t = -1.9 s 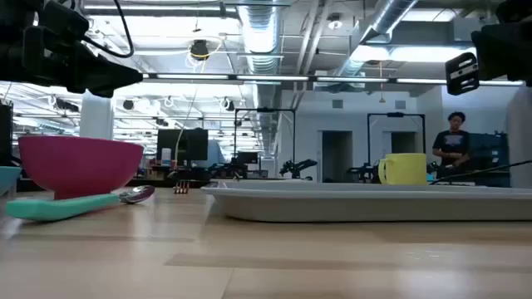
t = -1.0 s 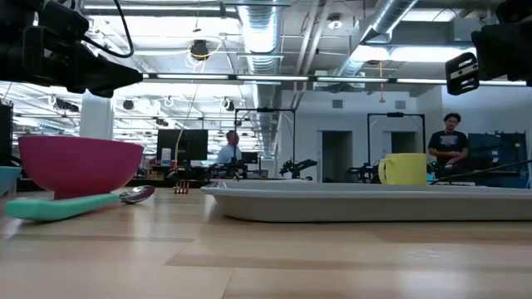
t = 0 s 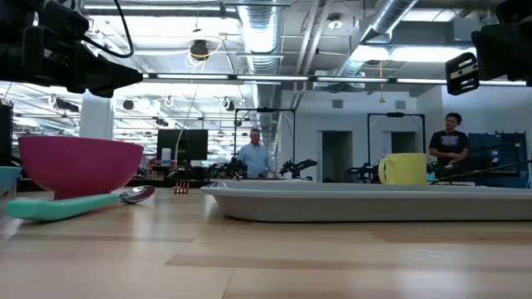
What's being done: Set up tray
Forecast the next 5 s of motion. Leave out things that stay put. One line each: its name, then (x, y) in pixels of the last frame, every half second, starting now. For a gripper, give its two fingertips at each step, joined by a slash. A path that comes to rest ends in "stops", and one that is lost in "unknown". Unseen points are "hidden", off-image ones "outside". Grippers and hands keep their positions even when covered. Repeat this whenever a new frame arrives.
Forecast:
robot's left gripper: (142, 80)/(138, 78) (142, 80)/(138, 78) (142, 80)/(138, 78) (137, 75)/(132, 71) (142, 45)/(138, 41) (145, 46)/(141, 41) (147, 54)/(145, 50) (147, 60)/(145, 55) stops
robot's right gripper: (483, 34)/(476, 37) (483, 34)/(476, 37) (483, 34)/(476, 37) (483, 34)/(476, 37) (483, 33)/(476, 37) (464, 23)/(458, 25) outside (438, 8)/(435, 11) outside (403, 26)/(406, 31) (424, 101)/(415, 111)

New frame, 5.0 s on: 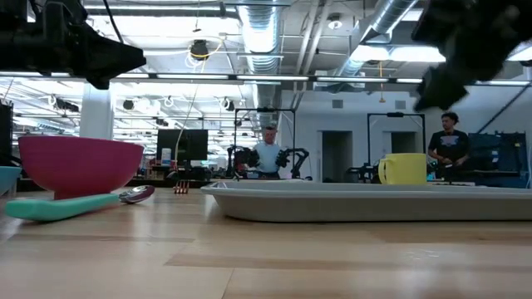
grey tray: (379, 202) (379, 202) (364, 203) (351, 205) (349, 205) (337, 206) (318, 213) (301, 220) (288, 226) (276, 231) (271, 233)
robot's left gripper: (147, 62)/(145, 56) (147, 67)/(144, 61) (146, 78)/(144, 73) (146, 80)/(143, 74) (145, 85)/(142, 80) (145, 86)/(142, 81) stops
robot's right gripper: (424, 101)/(415, 111) (436, 140)/(424, 146) (426, 212)/(426, 212) (406, 207)/(406, 207) (403, 181)/(403, 181) (422, 211)/(422, 211) (453, 211)/(453, 211) (423, 188)/(423, 188) (273, 161)/(273, 161) (218, 210)/(218, 210) (215, 206)/(215, 206)

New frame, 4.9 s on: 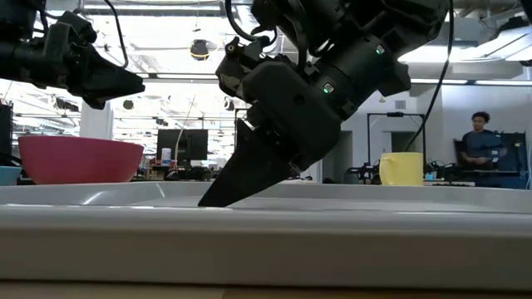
yellow mug: (402, 171) (402, 171) (402, 171) (402, 171) (402, 171) (402, 171) (402, 171) (404, 168) (414, 156) (440, 139) (474, 141)
robot's right gripper: (212, 210)/(212, 210) (233, 135)/(233, 135) (248, 76)/(248, 77) (328, 112)/(328, 111) (384, 135)/(384, 131) (392, 141)/(393, 138) (403, 159)/(403, 156) (407, 164)/(406, 162) (426, 148)/(426, 148) (444, 108)/(443, 109) (501, 124)/(500, 124)

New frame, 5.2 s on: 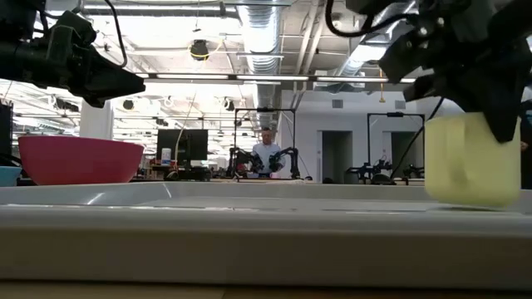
yellow mug: (472, 159) (454, 165) (467, 165) stops
blue plate: (7, 179) (7, 179) (7, 179) (7, 179) (7, 179) (7, 179) (7, 179) (7, 179) (7, 179) (7, 179) (32, 132)
robot's left gripper: (146, 89)/(144, 84) (146, 89)/(144, 84) (146, 89)/(144, 84) (146, 89)/(144, 84) (145, 47)/(143, 38) (150, 28)/(143, 18) (85, 62)/(53, 52) (47, 139)/(2, 138) (39, 160)/outside (45, 176)/outside (18, 183)/outside
robot's right gripper: (500, 141)/(498, 141) (482, 141)/(473, 142) (512, 126)/(499, 128) (463, 81)/(452, 86) outside/(390, 5) (413, 31)/(402, 37) (424, 37)/(412, 45) stops

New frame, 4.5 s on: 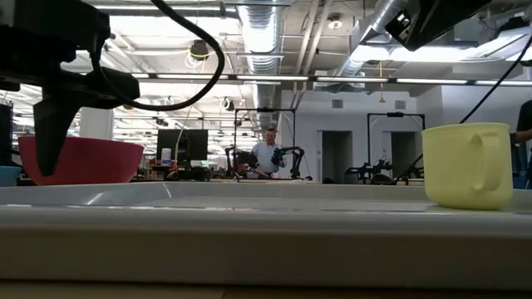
blue plate: (7, 179) (32, 132) (58, 85) (83, 37) (229, 98) (208, 156) (251, 176) (262, 179) (273, 183) stops
robot's left gripper: (45, 176)/outside (18, 183)/outside (13, 126)/(12, 126) (208, 42)/(208, 42) (244, 110)/(244, 110) (257, 155)/(257, 155) (280, 144)/(279, 144) (287, 141)/(284, 140) (213, 71)/(210, 71) (129, 87)/(126, 84) (73, 136)/(63, 133)
robot's right gripper: (424, 37)/(412, 45) (423, 37)/(412, 45) (431, 42)/(420, 51) (446, 38)/(433, 47) (457, 33)/(443, 43) (459, 36)/(445, 46) (458, 36)/(444, 46) (458, 36)/(444, 46) (459, 36)/(444, 46) (466, 41)/(451, 51) (454, 44)/(440, 53)

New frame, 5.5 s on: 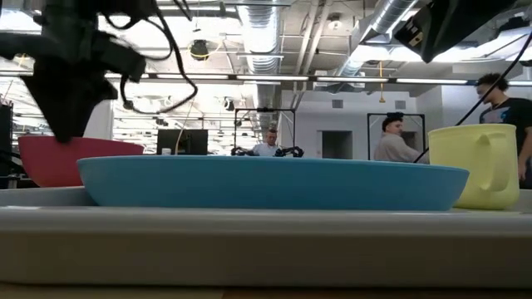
pink bowl: (81, 165) (126, 125) (171, 84) (217, 77) (257, 101) (273, 122) (285, 133) stops
robot's left gripper: (72, 150)/(60, 149) (74, 156)/(70, 157) (154, 73)/(154, 73) (167, 68)/(166, 68) (167, 91)/(167, 91) (173, 103)/(164, 103) (202, 107)/(177, 110) (214, 49)/(186, 48) (176, 33)/(159, 32) outside (113, 10)/(104, 7)

